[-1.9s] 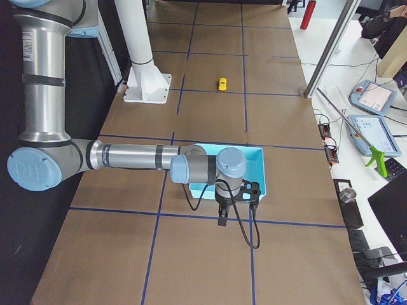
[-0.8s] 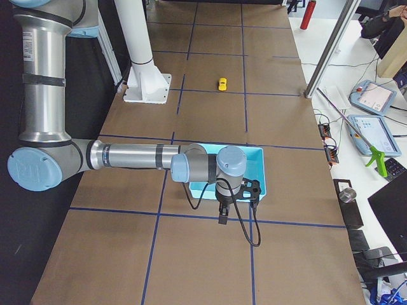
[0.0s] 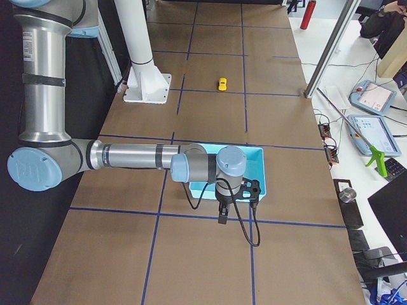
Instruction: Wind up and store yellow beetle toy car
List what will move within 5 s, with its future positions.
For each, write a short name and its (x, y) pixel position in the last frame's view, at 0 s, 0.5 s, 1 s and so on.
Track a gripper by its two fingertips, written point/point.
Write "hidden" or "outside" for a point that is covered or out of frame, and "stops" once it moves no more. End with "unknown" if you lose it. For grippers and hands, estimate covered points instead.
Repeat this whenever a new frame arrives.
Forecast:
robot's left gripper: outside outside (245, 8)/(239, 13) (248, 22)/(239, 27) (246, 32)/(235, 35) (237, 44)/(225, 46) (235, 56)/(222, 57) (234, 67)/(220, 67) (229, 75)/(215, 74) (230, 79)/(216, 79) (230, 82)/(217, 82)

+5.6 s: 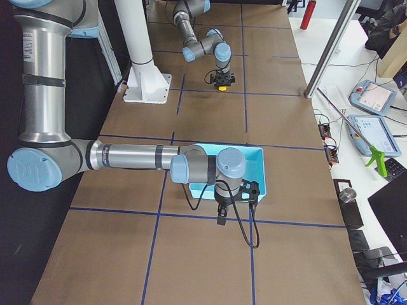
yellow beetle toy car: (223, 84) (223, 84) (223, 84) (223, 84) (223, 84) (223, 84) (223, 84) (220, 87) (217, 90) stops
robot's left gripper: (229, 85)/(216, 85) (231, 86)/(218, 86) (231, 86)/(218, 86) (231, 86)/(218, 86) (230, 86)/(218, 86) (228, 87)/(220, 87) (228, 87)/(220, 86) (225, 88)/(218, 88) (220, 94)/(212, 93) stops

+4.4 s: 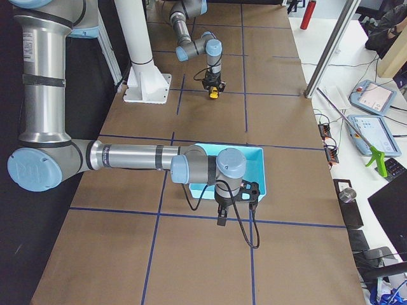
yellow beetle toy car: (214, 92) (214, 90) (214, 87) (215, 83) (215, 79) (214, 75) (209, 103) (204, 126) hidden hidden hidden
robot's left gripper: (218, 95)/(211, 94) (218, 95)/(211, 94) (218, 89)/(211, 88) (219, 85)/(212, 85) (218, 82)/(211, 81) (219, 78)/(211, 77) (227, 69)/(214, 69) (225, 61)/(213, 60) (225, 51)/(212, 51) (228, 34)/(216, 35) (235, 12)/(224, 17)
robot's right gripper: (224, 199)/(222, 221) (225, 199)/(222, 221) (224, 199)/(221, 221) (224, 200)/(221, 221) (224, 199)/(221, 221) (224, 199)/(221, 220) (224, 198)/(221, 219) (224, 197)/(222, 219) (230, 192)/(228, 214) (239, 165)/(240, 184) (232, 135)/(236, 151)

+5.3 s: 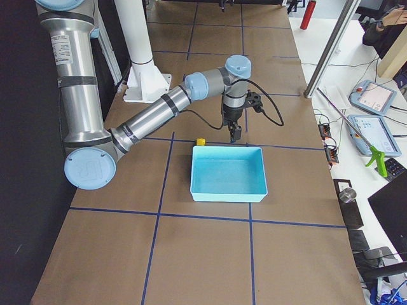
yellow beetle toy car: (200, 144) (200, 144) (200, 144) (200, 144) (200, 144) (200, 144) (200, 144) (200, 144) (200, 144) (199, 144) (199, 133)
robot's left gripper: (232, 7)/(224, 12) (228, 0)/(225, 5) outside/(224, 1) outside outside stops
robot's right gripper: (226, 126)/(233, 142) (219, 114)/(233, 125) (204, 104)/(219, 112) (196, 110)/(213, 115) (191, 128)/(208, 130) (190, 136)/(207, 136) (191, 139)/(207, 139) (191, 142)/(208, 142) (191, 145)/(207, 145) (194, 146)/(202, 146) (193, 137)/(201, 137)

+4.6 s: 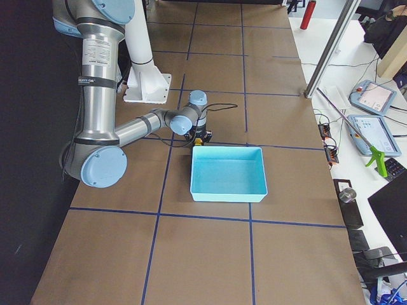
yellow beetle toy car: (198, 144) (199, 131) (206, 133) (216, 144) (219, 166) (219, 173) (220, 176) stops
robot's right gripper: (194, 146)/(202, 146) (193, 134)/(202, 134) (205, 119)/(214, 120) (211, 141)/(221, 141) (213, 163)/(222, 163) (215, 173)/(224, 173) (215, 176)/(224, 176) (216, 176)/(227, 176) (216, 172)/(235, 172) (217, 157)/(237, 161) (217, 157)/(230, 173)

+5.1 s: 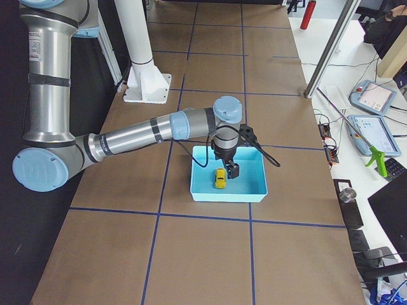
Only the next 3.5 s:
robot's right gripper: (218, 160)/(230, 177) (220, 183)/(222, 205) (219, 193)/(219, 216) (222, 192)/(222, 214) (221, 188)/(221, 211) (219, 192)/(221, 214) stops

